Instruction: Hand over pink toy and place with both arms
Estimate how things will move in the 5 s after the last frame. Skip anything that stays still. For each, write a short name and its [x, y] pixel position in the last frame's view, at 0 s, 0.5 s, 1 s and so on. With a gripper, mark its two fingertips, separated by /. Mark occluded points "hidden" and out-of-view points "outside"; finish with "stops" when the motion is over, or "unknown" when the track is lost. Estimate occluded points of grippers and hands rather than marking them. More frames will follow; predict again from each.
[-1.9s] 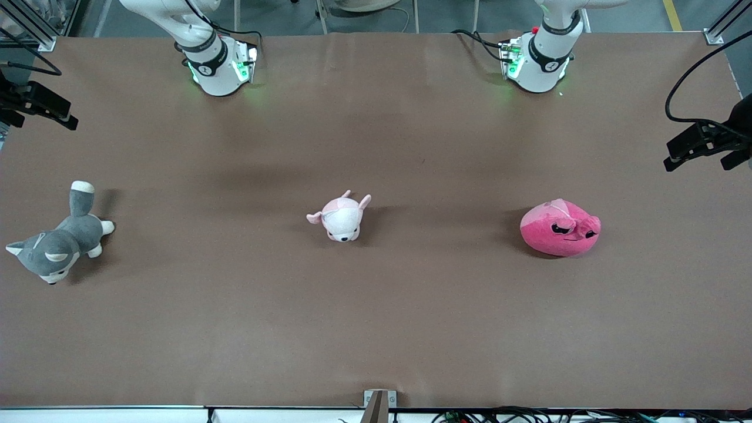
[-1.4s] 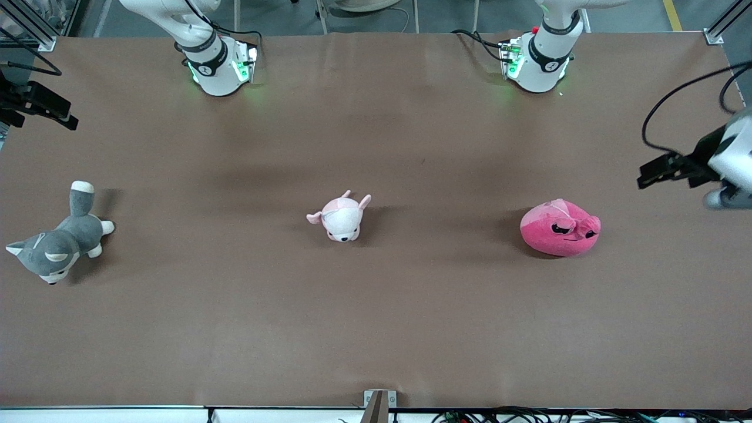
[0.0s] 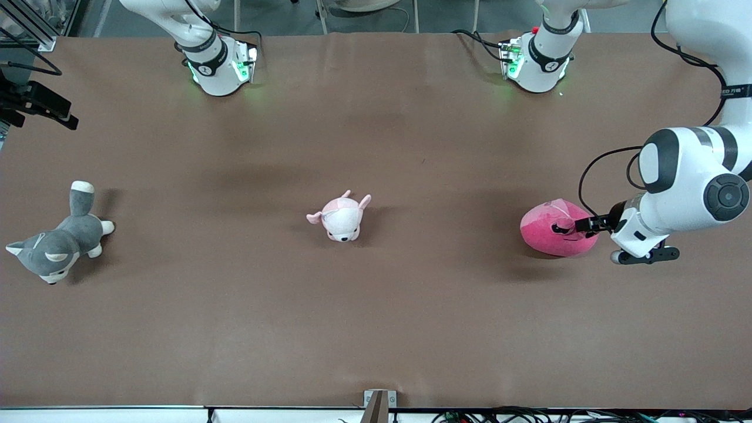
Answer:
bright pink round plush toy: [559, 228] [565, 234] [566, 232] [525, 206] [436, 174] [359, 156] [333, 144] [333, 144] [334, 145] [333, 145] [317, 151]
robot's left gripper: [579, 228]/[612, 224] [587, 229]/[595, 228] [589, 225]/[594, 224] [548, 195]/[553, 193] [449, 154]/[455, 151] [361, 133]/[365, 130] [337, 123]/[342, 121] [337, 123]/[341, 121] [337, 124]/[342, 122] [337, 124]/[342, 122] [330, 127]/[349, 119]
robot's right gripper: [24, 122]/[74, 125] [24, 122]/[74, 125] [24, 122]/[74, 125] [23, 122]/[73, 125] [23, 146]/[69, 151] [92, 166]/[125, 187] [192, 122]/[215, 156] [275, 113]/[293, 147] [300, 110]/[316, 141] [309, 123]/[313, 131] [304, 129]/[306, 134]

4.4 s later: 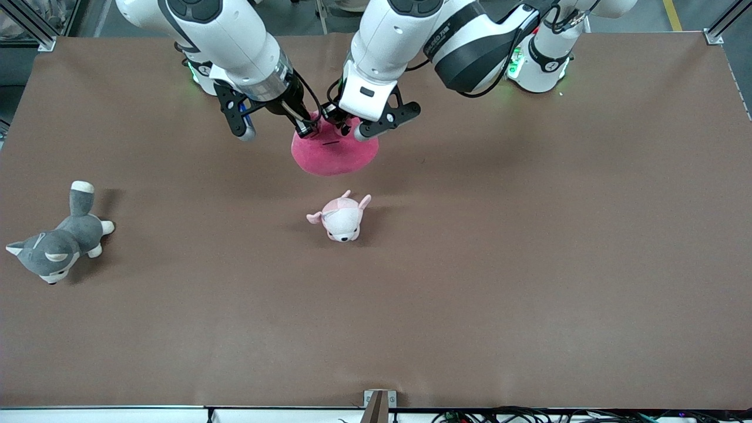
bright pink round plush toy: [335, 145] [326, 148] [280, 160] [248, 181] [223, 199] [217, 206] stops
robot's left gripper: [337, 124]/[342, 122] [333, 126]/[346, 120] [343, 140]/[382, 128] [478, 143]/[522, 132] [554, 158]/[599, 142] [619, 162]/[670, 154] [663, 154]/[716, 152] [658, 144]/[711, 142] [660, 146]/[713, 145] stops
robot's right gripper: [308, 120]/[315, 133] [307, 127]/[309, 132] [251, 144]/[254, 149] [199, 177]/[202, 181] [199, 188]/[201, 191] [183, 187]/[195, 204] [131, 194]/[161, 210] [77, 202]/[117, 206] [20, 191]/[67, 192] [37, 178]/[84, 178] [34, 165]/[83, 166]

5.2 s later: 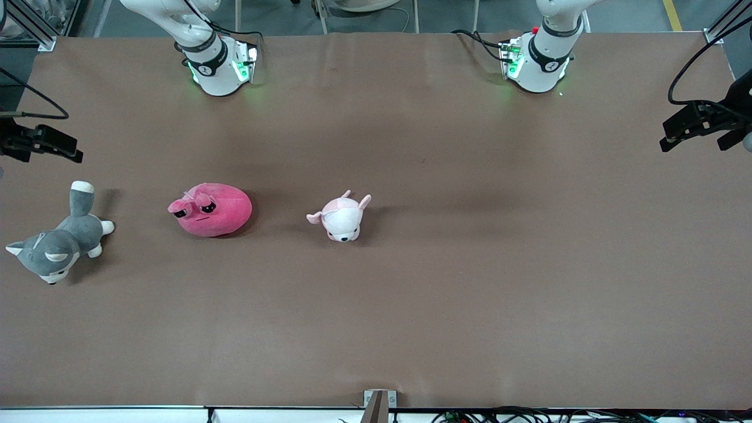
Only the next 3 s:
robot's right gripper: [30, 156]/[79, 157] [27, 131]/[76, 131] [28, 126]/[77, 126] [18, 119]/[69, 119] stops

